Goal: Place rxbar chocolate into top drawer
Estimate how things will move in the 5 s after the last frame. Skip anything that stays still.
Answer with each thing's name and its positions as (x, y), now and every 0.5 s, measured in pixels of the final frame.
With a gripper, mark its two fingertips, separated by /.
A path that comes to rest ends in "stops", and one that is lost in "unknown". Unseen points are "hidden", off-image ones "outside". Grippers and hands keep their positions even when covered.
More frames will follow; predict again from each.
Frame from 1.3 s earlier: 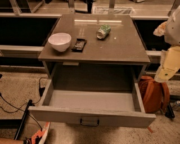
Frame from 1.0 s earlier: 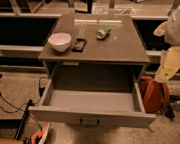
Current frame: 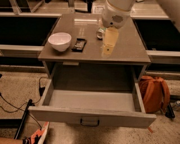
black rxbar chocolate bar: (79, 45) (79, 45) (79, 45) (79, 45) (79, 45) (79, 45) (79, 46) (79, 48) (79, 47) (82, 46) (86, 45)
robot gripper with yellow fingers: (105, 56)/(101, 22) (91, 55)/(88, 27) (86, 53)/(85, 28) (85, 52)/(85, 28) (81, 52)/(82, 30) (77, 53)/(79, 32) (76, 54)/(78, 36) (75, 54)/(78, 40) (76, 53)/(78, 40) (79, 52)/(80, 39) (83, 51)/(82, 37)

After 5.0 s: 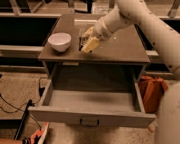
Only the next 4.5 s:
black rxbar chocolate bar: (86, 45) (92, 57) (94, 75) (94, 83) (94, 91) (95, 100) (95, 102) (95, 100) (93, 101) (92, 103)
robot gripper with yellow fingers: (83, 51)/(82, 37) (89, 65)/(87, 49) (91, 84)/(87, 66) (91, 92)/(89, 75) (92, 99)/(90, 83) (92, 107)/(91, 91) (92, 108)/(91, 94) (91, 106)/(91, 91) (93, 108)/(92, 85) (94, 111)/(93, 79)

